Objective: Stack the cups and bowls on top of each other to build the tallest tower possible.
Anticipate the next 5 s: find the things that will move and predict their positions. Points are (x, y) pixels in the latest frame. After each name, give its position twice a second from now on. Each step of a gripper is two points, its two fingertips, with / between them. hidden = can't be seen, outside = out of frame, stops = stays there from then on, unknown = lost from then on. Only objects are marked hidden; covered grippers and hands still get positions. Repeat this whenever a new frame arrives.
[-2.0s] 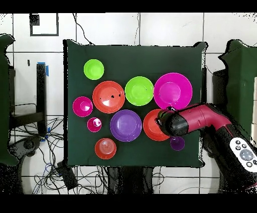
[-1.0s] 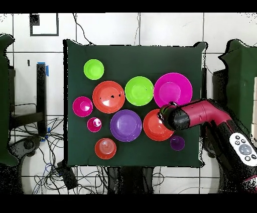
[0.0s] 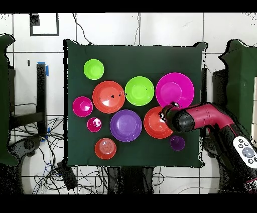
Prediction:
large magenta bowl: (175, 92) (175, 91) (187, 90) (197, 83) (199, 79) (185, 78) (170, 81) (167, 88) (160, 87) (161, 88) (155, 88)
gripper: (165, 109)/(166, 107) (165, 108)/(166, 107) (174, 102)/(174, 102) (184, 99)/(184, 99) (185, 96)/(185, 96) (171, 96)/(171, 96) (161, 100)/(161, 100) (156, 106)/(156, 106) (154, 107)/(154, 107) (152, 107)/(152, 107) (148, 106)/(148, 106)

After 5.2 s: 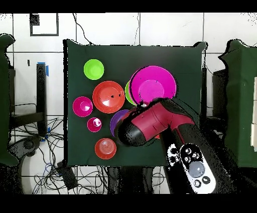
large magenta bowl: (153, 88) (142, 88) (140, 90) (144, 92) (147, 94) (147, 94) (146, 93) (145, 93) (140, 90) stops
gripper: (144, 108)/(144, 108) (136, 108)/(136, 108) (131, 109)/(131, 109) (137, 111)/(137, 111) (137, 111)/(137, 111) (137, 111)/(137, 111) (137, 111)/(137, 111) (137, 111)/(138, 111) (137, 114)/(142, 108) (137, 114)/(142, 108) (134, 112)/(140, 106)

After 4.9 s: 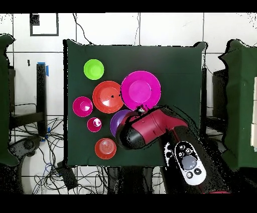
gripper: (136, 113)/(142, 107) (125, 110)/(131, 104) (111, 113)/(117, 106) (107, 118)/(113, 111) (108, 120)/(114, 114) (106, 119)/(111, 114) (101, 120)/(107, 115) (100, 121)/(105, 116) (103, 121)/(109, 116) (105, 121)/(111, 116) (102, 123)/(108, 119)

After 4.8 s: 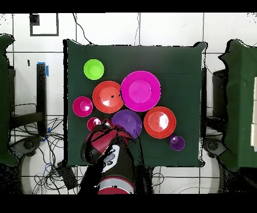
gripper: (103, 123)/(109, 118) (99, 123)/(104, 119) (103, 121)/(109, 116) (104, 122)/(110, 118) (104, 126)/(110, 122) (100, 127)/(106, 123) (98, 127)/(104, 122) (97, 128)/(103, 124) (98, 131)/(103, 127) stops

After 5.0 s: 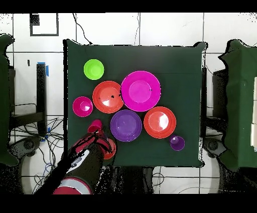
small pink cup: (95, 127) (94, 127) (95, 125) (106, 120) (126, 115) (141, 113) (138, 114) (136, 116) (137, 118) hidden hidden
gripper: (97, 131)/(103, 128) (98, 127)/(98, 127) (100, 126)/(100, 126) (107, 120)/(107, 120) (132, 117)/(132, 117) (149, 115)/(149, 115) (144, 113)/(144, 113) (137, 120)/(137, 120) (141, 120)/(141, 120) (143, 112)/(143, 112) (143, 110)/(143, 110)

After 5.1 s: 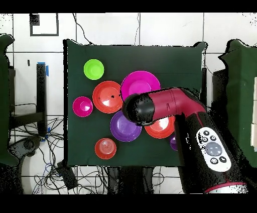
small pink cup: hidden hidden hidden hidden (133, 101) (134, 99) (133, 95) (132, 95) (134, 93) hidden hidden
gripper: (144, 109)/(144, 109) (144, 108)/(144, 108) (143, 108)/(143, 108) (142, 103)/(142, 103) (142, 101)/(142, 101) (142, 97)/(142, 97) (140, 92)/(140, 92) (138, 91)/(138, 91) (136, 93)/(144, 90) stops

